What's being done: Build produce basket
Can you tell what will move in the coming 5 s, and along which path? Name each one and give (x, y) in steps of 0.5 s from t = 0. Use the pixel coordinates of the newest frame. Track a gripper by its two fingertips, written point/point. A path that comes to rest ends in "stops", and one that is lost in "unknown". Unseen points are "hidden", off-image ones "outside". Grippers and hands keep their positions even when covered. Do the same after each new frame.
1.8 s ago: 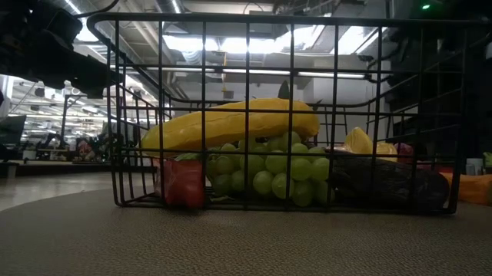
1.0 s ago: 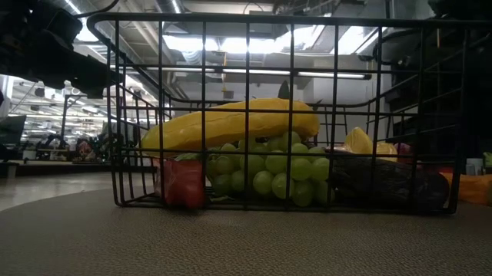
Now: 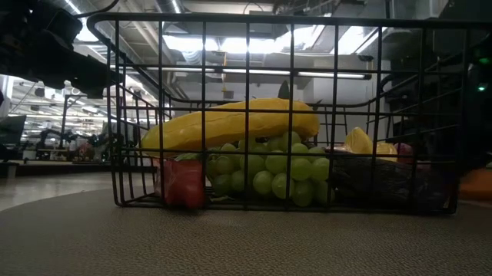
orange pepper: (481, 186) (420, 104) (367, 28) (332, 17) (315, 67) (319, 105) (331, 123) (340, 138) stops
robot's right gripper: (421, 214)/(425, 213) (412, 139)/(415, 138) (317, 23)/(317, 26) (280, 29)/(281, 33) (278, 33)/(281, 37) (276, 30)/(281, 41) (280, 34)/(289, 37) (325, 29)/(335, 29) (344, 113)/(354, 114) (321, 141)/(329, 145) (338, 159)/(348, 159)

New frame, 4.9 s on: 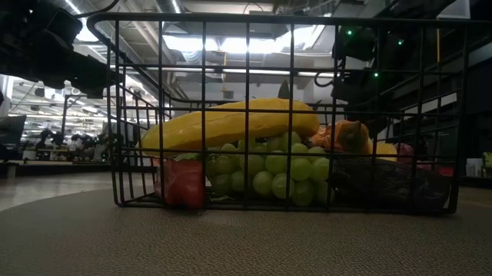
orange carrot: hidden hidden hidden hidden hidden hidden hidden hidden (258, 47) (267, 10) (264, 6)
robot's right gripper: (338, 155)/(347, 156) (355, 181)/(365, 181) (327, 148)/(336, 149) (304, 141)/(312, 145) (299, 157)/(307, 160) (294, 159)/(303, 162) (297, 160)/(300, 161) (296, 150)/(296, 150) (275, 66)/(275, 67) outside outside

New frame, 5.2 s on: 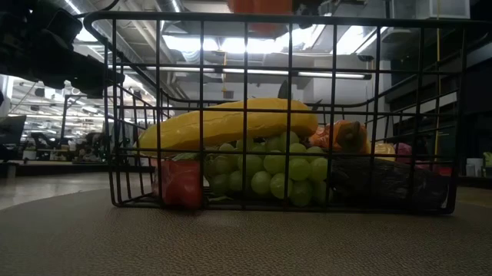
orange carrot: (261, 9) (256, 86) (237, 87) stops
purple grape bunch: (394, 159) (394, 159) (394, 159) (394, 159) (394, 159) (404, 159) (447, 160) stops
robot's right gripper: outside/(276, 2) outside/(258, 5) outside/(261, 9) (332, 81)/(339, 82) (344, 135)/(353, 133) (362, 173)/(370, 172) (410, 147)/(415, 147) (329, 120)/(335, 119) (309, 152)/(312, 150) (297, 173)/(299, 169) (303, 181)/(304, 175)

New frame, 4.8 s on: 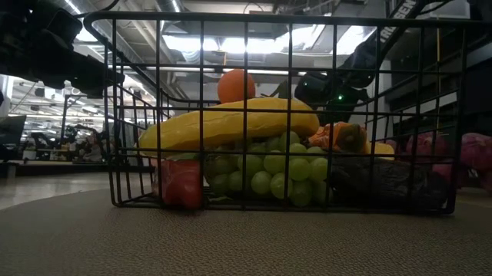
robot's right gripper: (301, 179)/(302, 173) (317, 190)/(317, 185) (319, 167)/(318, 161) (285, 140)/(292, 140) (287, 163)/(303, 162) (290, 170)/(307, 170) (314, 182)/(330, 177) (321, 183)/(328, 181) (329, 179)/(334, 177) (292, 134)/(296, 136) (286, 69)/(286, 74)

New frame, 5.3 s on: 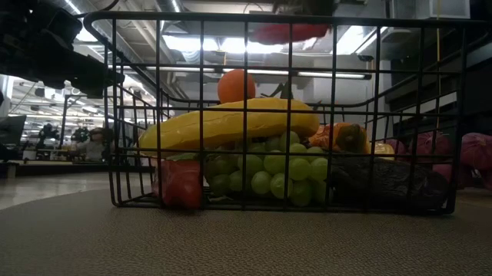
long red chili pepper: (291, 32) hidden hidden hidden hidden (334, 71) (345, 119) (353, 151) stops
robot's right gripper: (313, 37)/(311, 44) outside/(333, 7) outside outside outside outside outside outside/(346, 4) (343, 5)/(337, 12) outside outside

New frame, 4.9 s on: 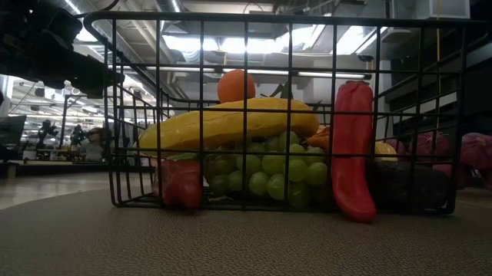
purple grape bunch: (446, 160) (446, 160) (446, 160) (446, 160) (444, 159) (435, 155) (417, 136) (363, 62) (334, 26) (321, 15) (308, 4)
robot's right gripper: outside (370, 27)/(378, 27) (375, 107)/(383, 106) (386, 151)/(399, 152) (381, 172)/(394, 174) (379, 179)/(382, 180) (339, 128)/(340, 129) (317, 48)/(317, 49) (301, 10)/(301, 11) outside outside

